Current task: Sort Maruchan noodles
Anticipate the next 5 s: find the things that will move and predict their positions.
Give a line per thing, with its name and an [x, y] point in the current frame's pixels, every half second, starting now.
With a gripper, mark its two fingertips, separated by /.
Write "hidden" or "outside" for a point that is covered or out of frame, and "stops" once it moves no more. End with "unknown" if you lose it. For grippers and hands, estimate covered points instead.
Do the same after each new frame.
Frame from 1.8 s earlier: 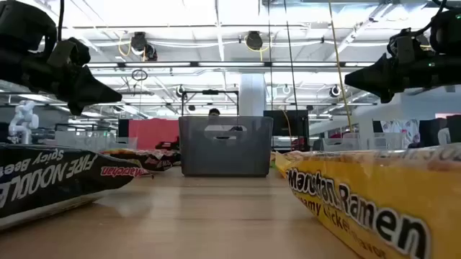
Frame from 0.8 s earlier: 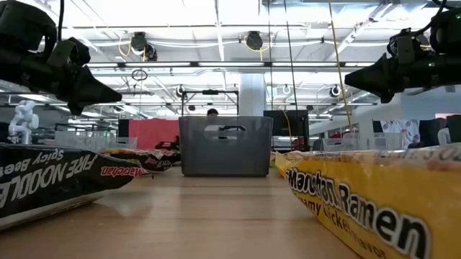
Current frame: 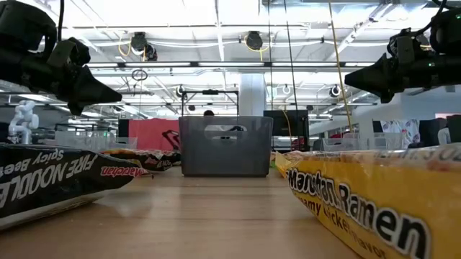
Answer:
robot's right gripper: [346, 85]/[346, 88] [346, 84]/[346, 87] [346, 77]/[346, 82] [346, 73]/[346, 78] [342, 35]/[342, 40] [316, 39]/[316, 42] [316, 58]/[315, 62] [321, 106]/[320, 110] [325, 135]/[323, 138] [328, 152]/[326, 155] [328, 149]/[326, 152]

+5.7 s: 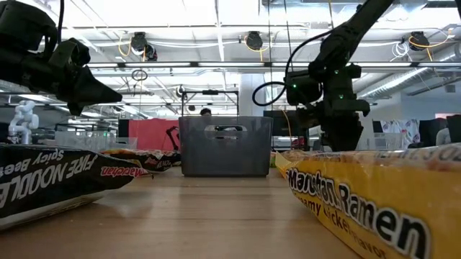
green and yellow lime chili noodle packet: [305, 160] [305, 160] [305, 160] [305, 160] [304, 159] [302, 158] [302, 154] [305, 146] [299, 135] [292, 125] [295, 112]
robot's right gripper: [344, 171]/[342, 173] [337, 153]/[335, 154] [328, 149]/[326, 151] [323, 148]/[322, 151] [325, 168]/[323, 170] [319, 168]/[318, 169] [308, 166]/[308, 166] [302, 132]/[302, 132] [306, 107]/[306, 107] [303, 100]/[303, 100] [299, 83]/[299, 83]

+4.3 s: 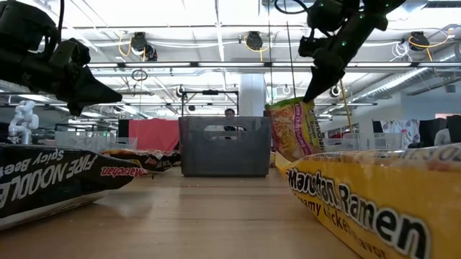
green and yellow lime chili noodle packet: [295, 129] [288, 119] [306, 102] [329, 90] [352, 90] [361, 103] [359, 121] [359, 126] [361, 125] [359, 118] [358, 110]
robot's right gripper: [305, 102]/[305, 102] [296, 91]/[296, 91] [307, 71]/[307, 71] [335, 63]/[335, 63] [359, 62]/[359, 62] [362, 73]/[362, 73] [356, 91]/[356, 91] [361, 97]/[361, 97] [365, 95]/[365, 95] [362, 90]/[362, 90] [364, 78]/[364, 78]

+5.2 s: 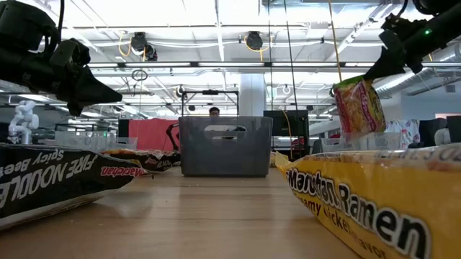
green and yellow lime chili noodle packet: [359, 107] [362, 126] [355, 126] [348, 126] [343, 127] [348, 130] [350, 132] [350, 133] [345, 133] stops
robot's right gripper: [364, 79]/[364, 79] [363, 98]/[363, 98] [358, 98]/[358, 98] [355, 96]/[355, 96] [347, 98]/[347, 98] [351, 101]/[351, 101] [356, 103]/[356, 103] [358, 105]/[358, 105] [351, 109]/[351, 109] [345, 103]/[345, 103] [349, 103]/[349, 103]

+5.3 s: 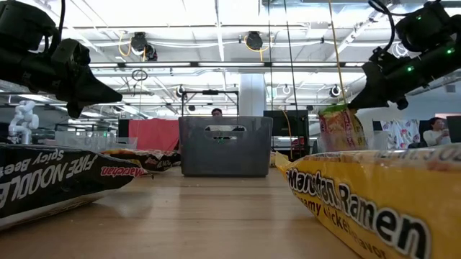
clear plastic bin: [351, 150] [342, 150] [339, 149] stops
robot's right gripper: [349, 108]/[349, 108] [354, 118]/[354, 118] [352, 116]/[352, 116] [348, 109]/[348, 109] [348, 109]/[348, 109] [348, 108]/[348, 108] [345, 103]/[346, 106] [336, 78]/[336, 82] [348, 34]/[346, 38] [357, 83]/[357, 83] [348, 124]/[348, 124]

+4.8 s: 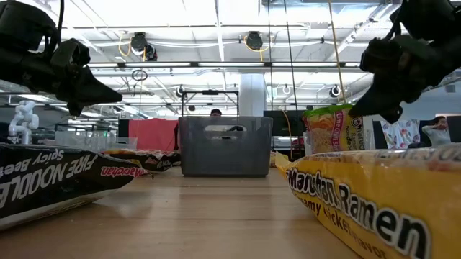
green and yellow lime chili noodle packet: [335, 135] [335, 135] [335, 135] [339, 135] [345, 137] [350, 140] stops
robot's right gripper: [351, 115]/[351, 115] [351, 132]/[351, 132] [353, 138]/[353, 138] [358, 138]/[358, 138] [367, 137]/[367, 137] [370, 134]/[370, 134] [355, 123]/[355, 123] [348, 77]/[348, 77] [387, 79]/[387, 79] outside outside

